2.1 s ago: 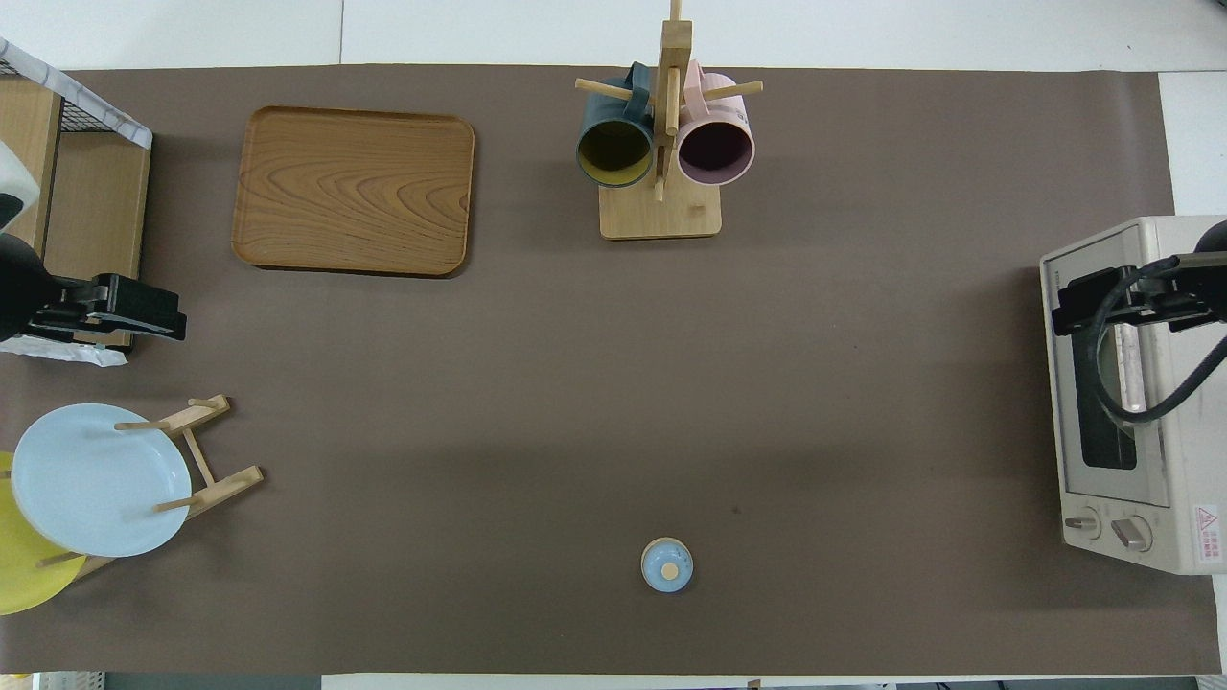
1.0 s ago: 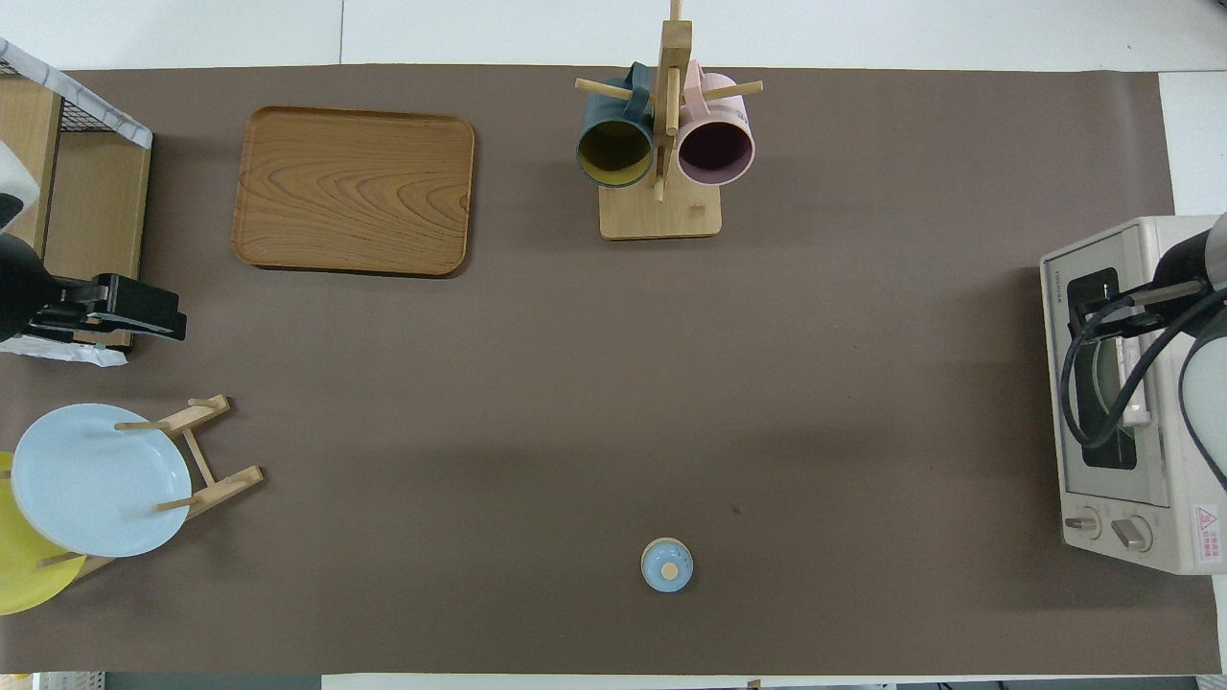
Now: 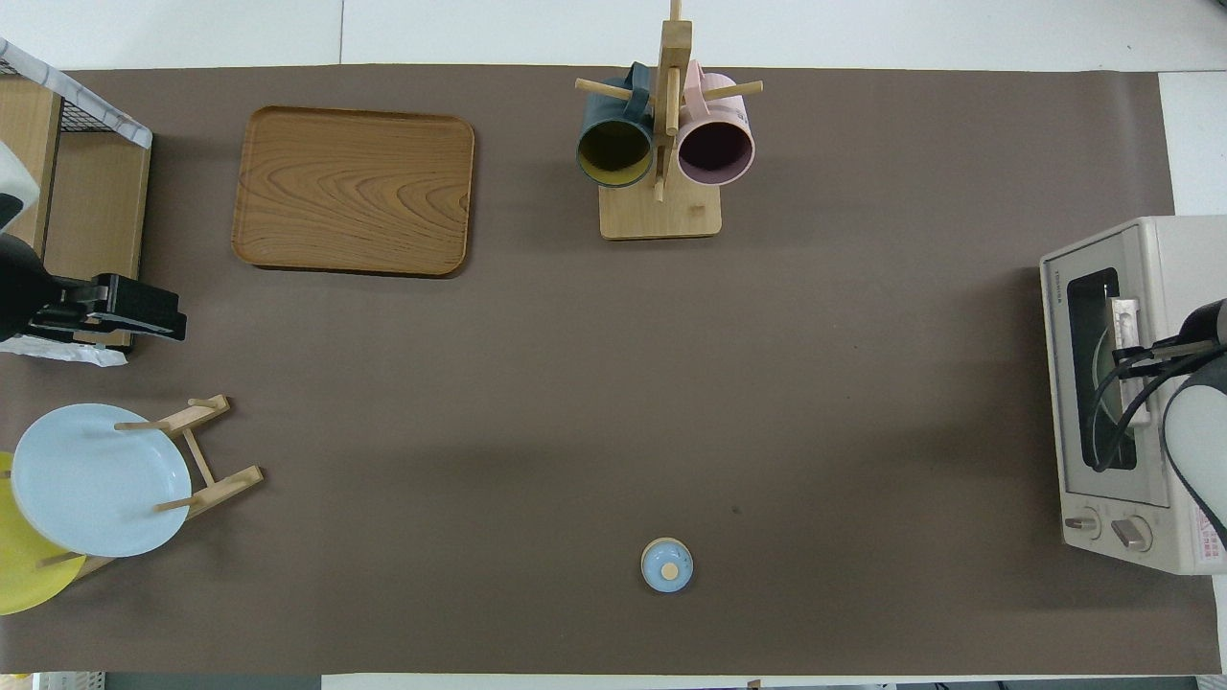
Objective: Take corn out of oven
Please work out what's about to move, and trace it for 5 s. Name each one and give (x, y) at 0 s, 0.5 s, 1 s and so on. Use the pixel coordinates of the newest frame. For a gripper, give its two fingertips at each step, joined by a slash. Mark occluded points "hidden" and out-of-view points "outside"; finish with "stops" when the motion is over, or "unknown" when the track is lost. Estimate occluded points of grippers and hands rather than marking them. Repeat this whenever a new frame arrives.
toaster oven door: (1106, 368) (1106, 368) (1097, 368) (1065, 369) (1038, 371) (1022, 372) (1004, 374) (994, 376) stops
robot's right gripper: (1137, 366)/(1136, 366) (1138, 370)/(1138, 370) (1128, 370)/(1127, 370) (1057, 371)/(1056, 371) (997, 370)/(996, 370) (958, 366)/(957, 366) (935, 368)/(935, 368) (919, 372)/(918, 372) (910, 378)/(910, 378) (915, 374)/(914, 374) (1019, 355)/(974, 357)

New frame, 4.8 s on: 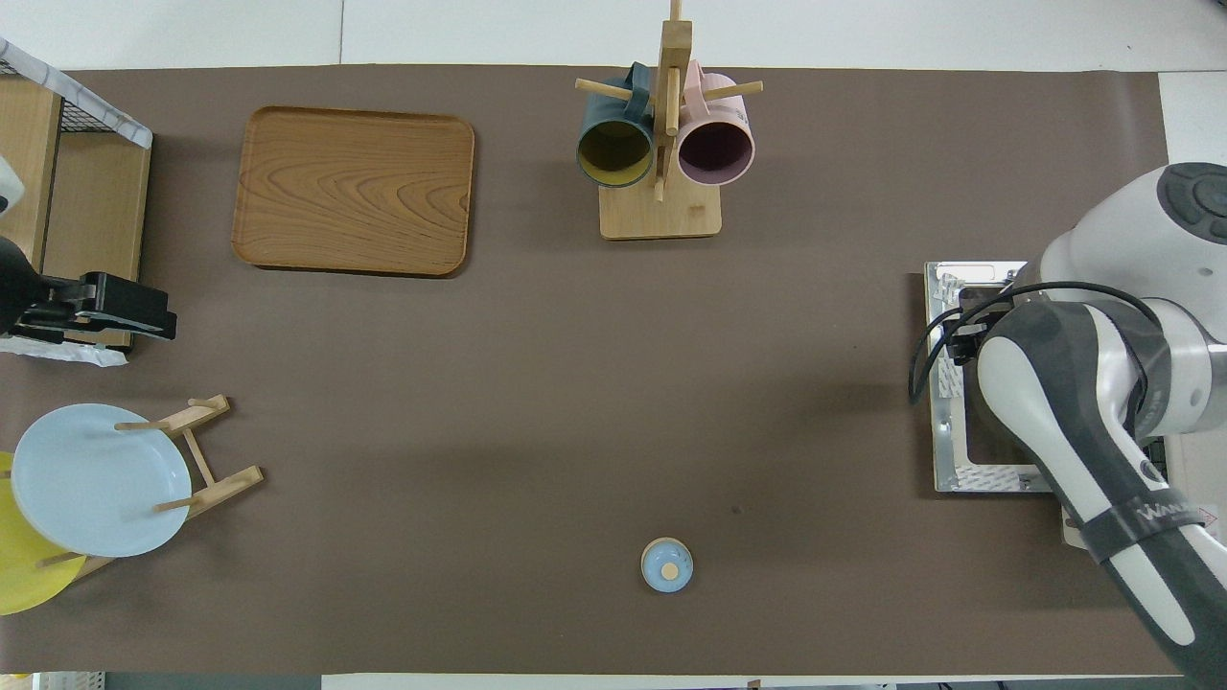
pale green plate: hidden hidden hidden (1087, 368) (1047, 362) hidden (884, 385) (761, 400) (716, 393) (679, 395) (654, 408)
yellow corn cob: hidden hidden hidden (1093, 362) (1051, 356) hidden (895, 380) (769, 396) (721, 391) (692, 391) (661, 406)
robot's left gripper: (162, 323)/(56, 329) (162, 323)/(56, 329) (163, 323)/(56, 329) (169, 324)/(63, 329) (168, 324)/(62, 329) (166, 321)/(60, 326) (165, 319)/(59, 324) (176, 315)/(73, 321) (194, 316)/(95, 321) (203, 318)/(106, 324) (207, 314)/(111, 319)
robot's right gripper: (982, 356)/(958, 357) (1031, 358)/(970, 361) (1036, 367)/(978, 370) (1018, 375)/(1006, 376) (990, 379)/(988, 380) (936, 376)/(933, 377) (813, 416)/(811, 416) (689, 415)/(686, 416) (637, 390)/(635, 390) (605, 417)/(603, 417) (589, 415)/(582, 415)

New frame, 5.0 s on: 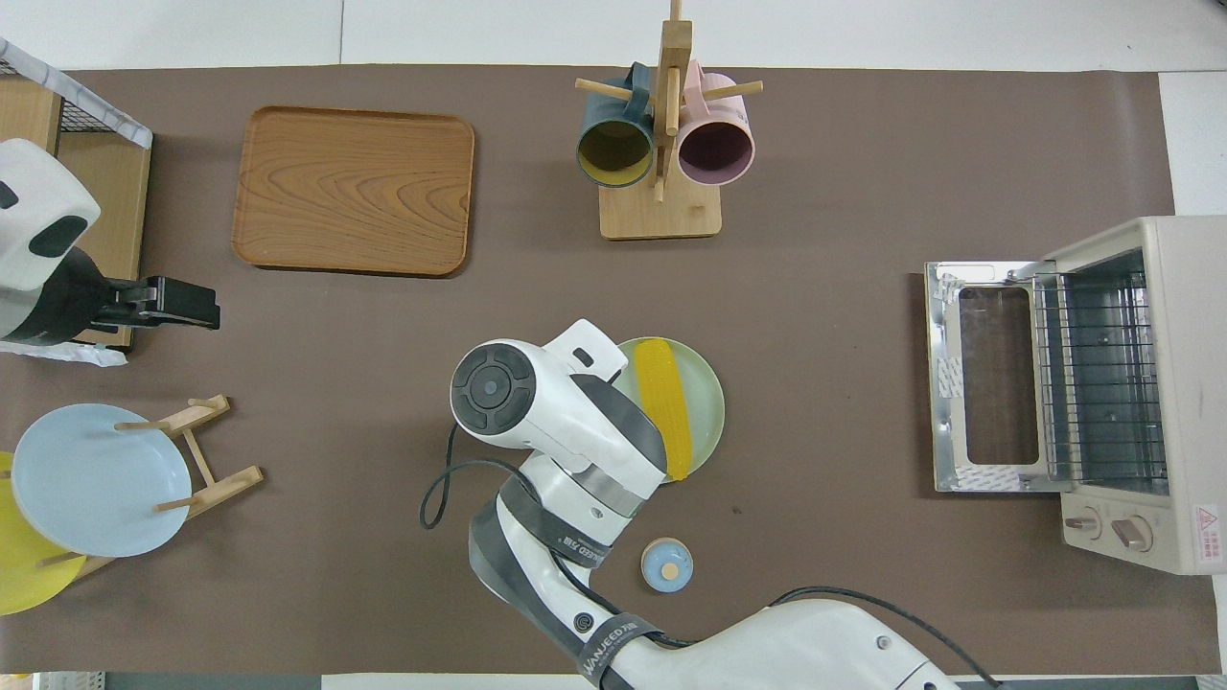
yellow corn cob: (661, 406) (660, 408) (660, 408) (660, 408) (660, 408) (660, 408) (660, 408) (660, 408) (660, 408) (659, 407) (625, 384)
robot's left gripper: (207, 314)/(111, 319) (210, 311)/(115, 316) (280, 316)/(189, 315) (432, 312)/(347, 316) (562, 333)/(483, 343) (650, 375)/(578, 384) (683, 394)/(614, 401) (690, 398)/(622, 405) (694, 402)/(626, 409) (682, 407)/(637, 411) (666, 395)/(627, 400)
robot's right gripper: (588, 416)/(583, 416) (609, 385)/(557, 383) (788, 348)/(721, 350) (984, 342)/(909, 344) (1059, 325)/(959, 330) (1074, 327)/(972, 331) (1072, 330)/(971, 335) (1072, 323)/(971, 328) (1076, 323)/(975, 328) (1086, 320)/(985, 322) (1092, 316)/(990, 317)

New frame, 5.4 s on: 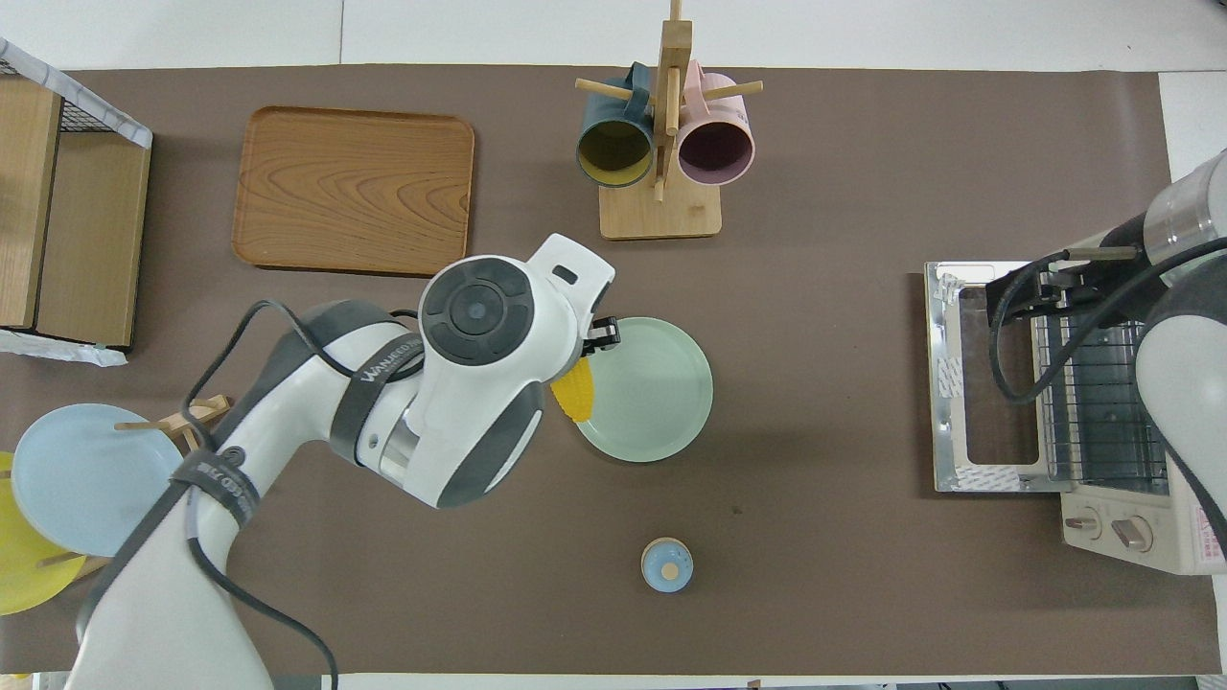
yellow corn cob: (564, 345) (428, 272) (379, 199) (373, 164) (382, 165) (389, 169) stops
robot's left gripper: (589, 343)/(546, 353) (446, 266)/(404, 277) (395, 197)/(354, 207) (389, 160)/(351, 167) (404, 170)/(367, 174) (408, 169)/(365, 172) (417, 164)/(355, 171) (353, 149)/(280, 157) (259, 199)/(167, 208) (221, 284)/(119, 291) (200, 303)/(95, 311)

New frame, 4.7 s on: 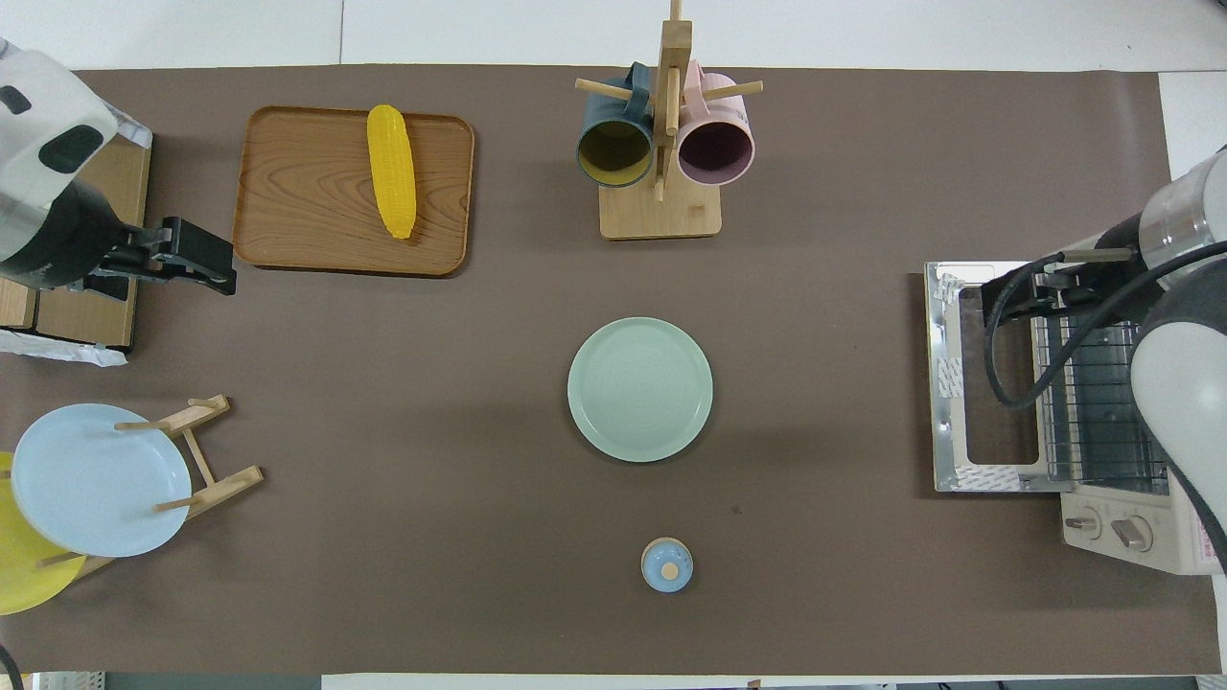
toaster oven door: (991, 378) (991, 378) (991, 378) (991, 378) (991, 378) (991, 378) (991, 378) (1043, 371) (1069, 368) (1076, 368) (1095, 368)
robot's left gripper: (208, 300)/(105, 308) (199, 315)/(94, 323) (202, 321)/(97, 328) (208, 323)/(103, 329) (207, 323)/(101, 329) stops
robot's right gripper: (1094, 315)/(992, 317) (1094, 315)/(991, 317) (993, 352)/(937, 356) (914, 427)/(913, 427) (908, 432)/(907, 432) (909, 440)/(908, 440) (932, 436)/(931, 436) (1032, 393)/(1031, 393) (1122, 387)/(1121, 388) (1019, 404)/(1018, 404) (1091, 423)/(1091, 423)

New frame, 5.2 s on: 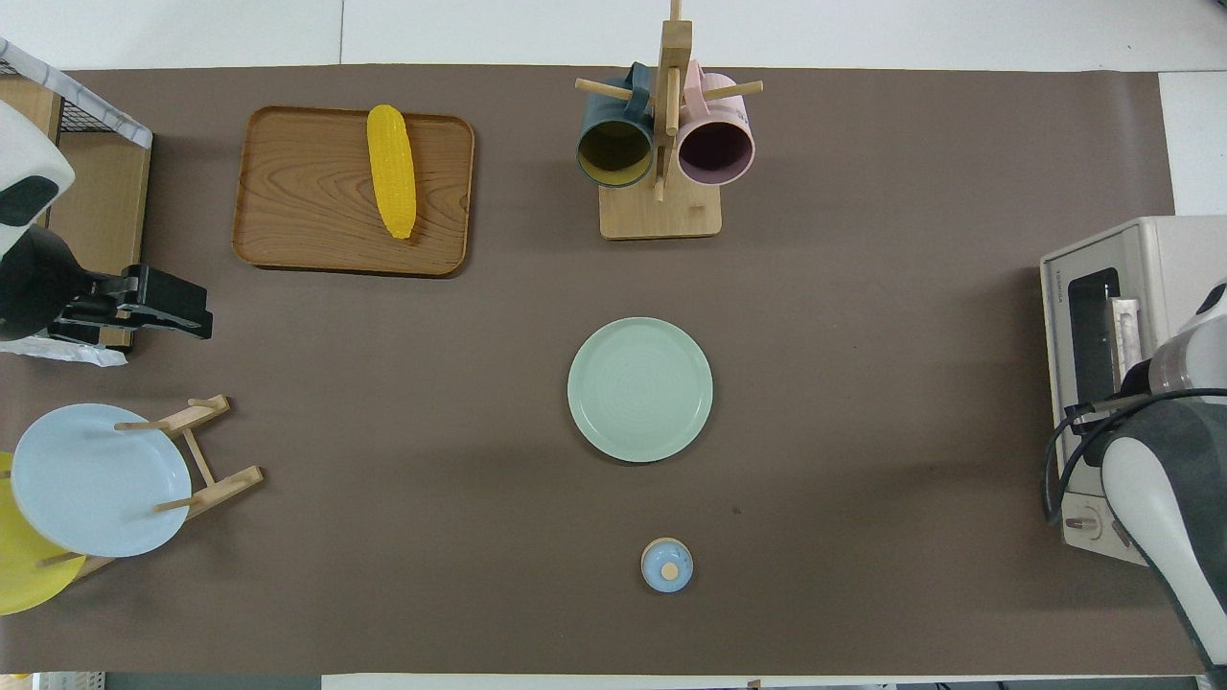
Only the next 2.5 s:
robot's right gripper: (1110, 423)/(1109, 423) (1096, 412)/(1085, 414) (1092, 367)/(1011, 384) (1085, 336)/(989, 352) (1088, 328)/(990, 335) (1097, 331)/(996, 339)

